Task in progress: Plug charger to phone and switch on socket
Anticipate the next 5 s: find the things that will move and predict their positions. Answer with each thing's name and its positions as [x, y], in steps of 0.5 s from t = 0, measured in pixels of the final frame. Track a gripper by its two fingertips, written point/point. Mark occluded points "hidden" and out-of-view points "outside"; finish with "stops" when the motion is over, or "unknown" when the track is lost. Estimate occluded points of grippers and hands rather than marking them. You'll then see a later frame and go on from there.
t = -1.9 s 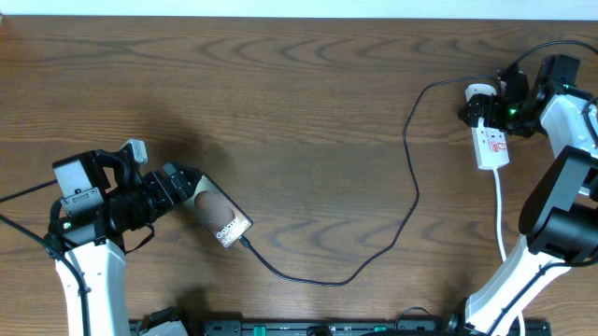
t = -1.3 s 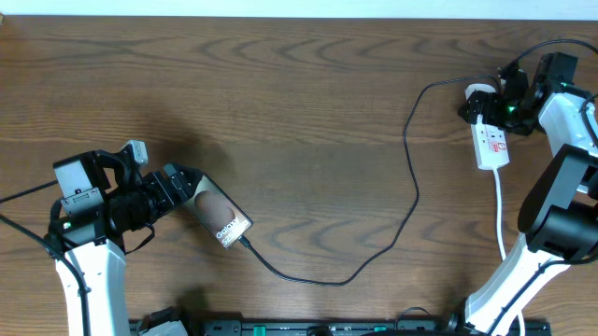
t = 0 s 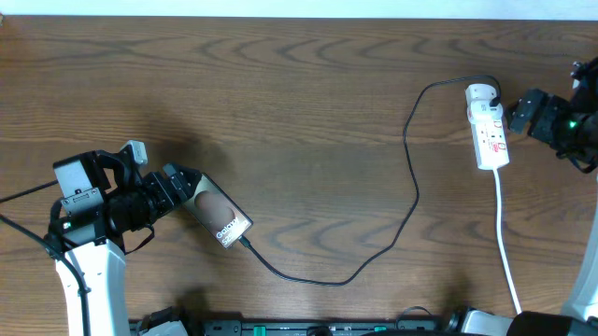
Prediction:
robot's left gripper: [172, 193]/[199, 174] [172, 193]/[199, 174] [172, 193]/[200, 174] [192, 171]/[230, 171] [152, 181]/[199, 183] [157, 193]/[203, 194] stops
robot's right gripper: [508, 111]/[556, 133] [508, 111]/[557, 133] [508, 111]/[557, 133] [508, 111]/[557, 134] [509, 111]/[557, 134] [509, 111]/[557, 134] [509, 111]/[557, 134] [509, 111]/[557, 134] [509, 110]/[557, 133] [445, 87]/[500, 80] [444, 161]/[504, 157]

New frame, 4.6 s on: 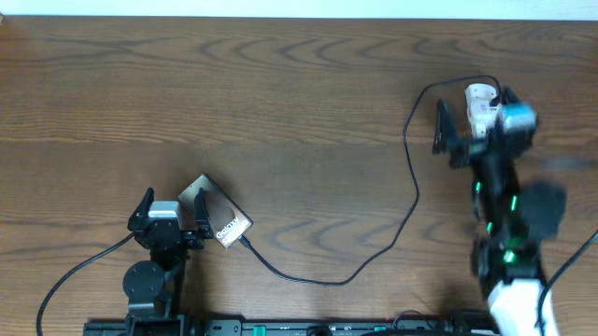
robot's right gripper: [440, 102]/[499, 91] [441, 168]/[499, 166] [436, 190]/[488, 190] stops

